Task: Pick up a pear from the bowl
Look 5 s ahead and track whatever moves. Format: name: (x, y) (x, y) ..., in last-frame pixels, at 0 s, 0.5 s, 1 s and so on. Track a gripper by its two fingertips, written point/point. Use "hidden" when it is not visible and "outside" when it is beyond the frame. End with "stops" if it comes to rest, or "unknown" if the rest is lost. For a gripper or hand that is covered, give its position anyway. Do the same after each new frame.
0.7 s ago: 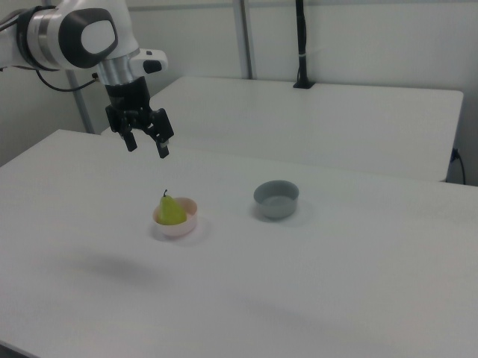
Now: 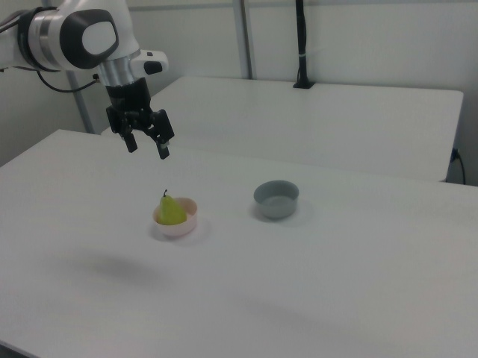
green pear: (172, 210) (172, 210) (172, 210) (172, 210) (172, 210) (172, 210) (172, 205) (169, 194) (177, 179) (202, 162) (222, 187)
gripper: (165, 156)/(136, 150) (175, 164)/(146, 158) (182, 184)/(150, 183) (182, 197)/(151, 197) (187, 211)/(157, 211) (189, 213)/(159, 212) (187, 215)/(162, 214) (186, 206)/(161, 206) (179, 176)/(153, 174) (215, 165)/(189, 162) (250, 201)/(224, 196)

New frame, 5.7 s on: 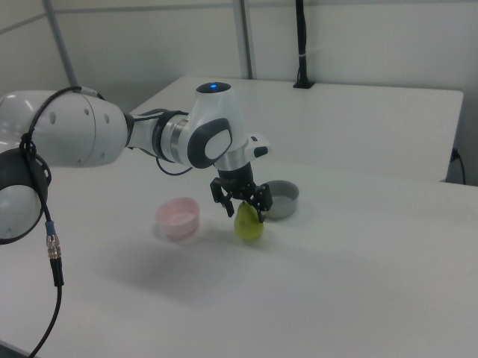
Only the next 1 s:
gripper: (263, 220)/(234, 215) (258, 210)/(226, 205) (205, 169)/(175, 164)

